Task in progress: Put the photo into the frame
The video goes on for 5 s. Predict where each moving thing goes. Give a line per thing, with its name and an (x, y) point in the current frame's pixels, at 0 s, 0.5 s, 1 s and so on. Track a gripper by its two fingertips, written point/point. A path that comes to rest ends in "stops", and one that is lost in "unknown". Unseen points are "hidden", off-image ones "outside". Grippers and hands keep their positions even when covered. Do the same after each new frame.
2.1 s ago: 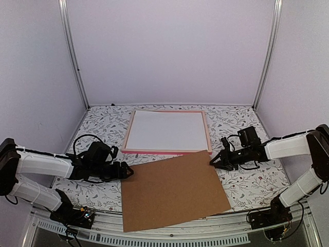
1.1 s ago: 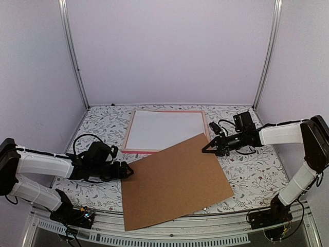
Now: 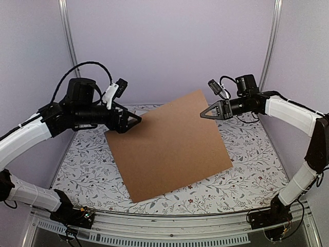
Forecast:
brown backing board: (168, 146) (168, 146) (169, 147) (170, 148) (170, 149) (168, 148) (152, 126) (131, 96) (136, 106) (152, 119) (161, 128)
robot's left gripper: (127, 111)/(141, 120) (140, 112)/(147, 123) (144, 118)/(146, 124) (145, 122)/(145, 124) (148, 126)/(148, 128) (147, 127)/(147, 127) (139, 110)/(139, 111) (120, 84)/(120, 84) (134, 104)/(134, 104) (152, 124)/(152, 124) (161, 135)/(161, 136)
robot's right gripper: (202, 115)/(202, 115) (203, 116)/(203, 116) (205, 116)/(204, 115) (205, 117)/(205, 117) (205, 117)/(205, 117) (206, 116)/(204, 115) (209, 107)/(210, 105) (225, 92)/(230, 97) (224, 98)/(228, 106) (222, 106)/(225, 117) (222, 106)/(224, 118)

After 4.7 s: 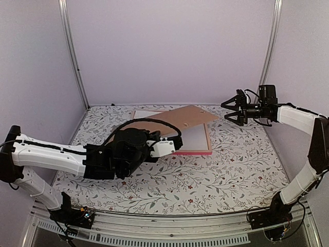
brown backing board: (160, 126) (162, 130) (165, 132) (166, 133) (167, 133) (166, 133) (164, 134) (162, 135) (164, 135) (171, 126) (175, 118)
robot's left gripper: (158, 133)/(158, 133) (162, 139)/(162, 139) (164, 141)/(164, 142) (165, 144)/(165, 145) (165, 146)/(165, 146) (166, 146)/(166, 147) (164, 150)/(165, 150) (164, 153)/(164, 154) (164, 155)/(164, 155) (171, 157)/(170, 172) (163, 133)/(170, 156)
robot's right gripper: (222, 105)/(225, 117) (218, 108)/(220, 121) (205, 117)/(207, 127) (205, 119)/(205, 122) (205, 119)/(206, 122) (206, 116)/(206, 120) (205, 116)/(205, 121) (201, 118)/(201, 122) (201, 120)/(201, 120) (208, 109)/(208, 109) (213, 102)/(213, 103)

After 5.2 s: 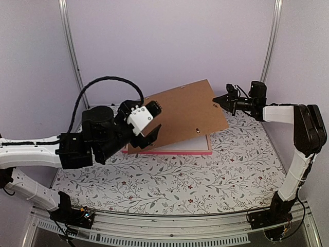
brown backing board: (175, 115) (174, 115) (171, 115) (170, 118) (168, 122) (168, 123) (168, 123) (168, 124) (168, 125) (168, 127) (168, 128)
robot's left gripper: (143, 103)/(160, 126) (117, 98)/(135, 103) (108, 106)/(123, 101) (111, 110)/(125, 104) (112, 112)/(127, 106) (113, 113)/(127, 108) (113, 114)/(127, 108) (113, 115)/(127, 110) (114, 117)/(128, 112) (115, 119)/(129, 114) (116, 122)/(130, 117)
robot's right gripper: (214, 101)/(214, 101) (214, 98)/(214, 99) (209, 106)/(209, 106) (205, 112)/(205, 112) (203, 112)/(203, 113) (203, 113)/(203, 114) (202, 114)/(202, 114) (203, 115)/(203, 115) (202, 117)/(202, 118) (201, 119)/(202, 124) (199, 121)/(202, 127)

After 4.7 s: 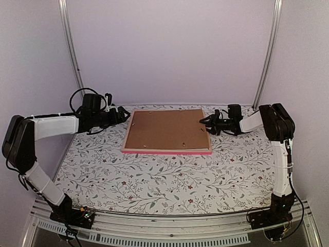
brown backing board: (168, 129) (168, 128) (168, 130) (167, 130) (167, 130) (167, 130) (168, 132) (171, 142) (171, 153) (171, 156) (171, 156)
pink wooden picture frame: (167, 131) (167, 131) (167, 131) (167, 131) (167, 131) (167, 131) (168, 132) (171, 143) (171, 154) stops
robot's left gripper: (115, 120)/(129, 115) (117, 124)/(131, 118) (117, 127)/(132, 122) (118, 131)/(132, 126) (120, 131)/(134, 126) (124, 136)/(134, 132) (126, 138)/(133, 135) (128, 151)/(136, 149) (121, 154)/(133, 152) (118, 147)/(132, 145) (122, 148)/(134, 146)
robot's right gripper: (200, 121)/(202, 127) (199, 120)/(202, 126) (200, 120)/(205, 126) (203, 116)/(210, 121) (204, 115)/(211, 120) (202, 122)/(208, 126) (204, 129)/(208, 130) (212, 139)/(214, 139) (212, 153)/(218, 155) (209, 155)/(219, 157) (207, 160)/(217, 161)

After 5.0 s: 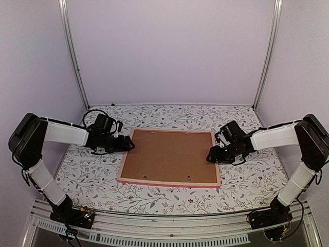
robot's left gripper: (121, 148)/(134, 146) (124, 150)/(135, 148) (123, 152)/(134, 149) (122, 155)/(133, 153) (122, 156)/(132, 154) (122, 158)/(132, 155) stops
robot's right gripper: (207, 160)/(217, 161) (208, 160)/(217, 160) (209, 158)/(215, 159) stops

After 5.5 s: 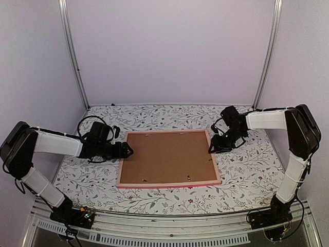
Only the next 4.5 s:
robot's left gripper: (121, 154)/(133, 152) (119, 151)/(132, 149) (119, 148)/(132, 147) (120, 151)/(130, 151) (122, 151)/(128, 151) (122, 151)/(126, 151) (120, 150)/(129, 149) (119, 155)/(129, 153) (127, 166)/(134, 166) (128, 159)/(139, 160)
robot's right gripper: (209, 152)/(216, 152) (209, 150)/(214, 150) (210, 149)/(212, 149) (210, 149)/(212, 149) (210, 149)/(212, 149) (210, 149)/(212, 149) (210, 149)/(212, 149) (210, 146)/(212, 146) (202, 134)/(207, 133) (210, 127)/(220, 126)

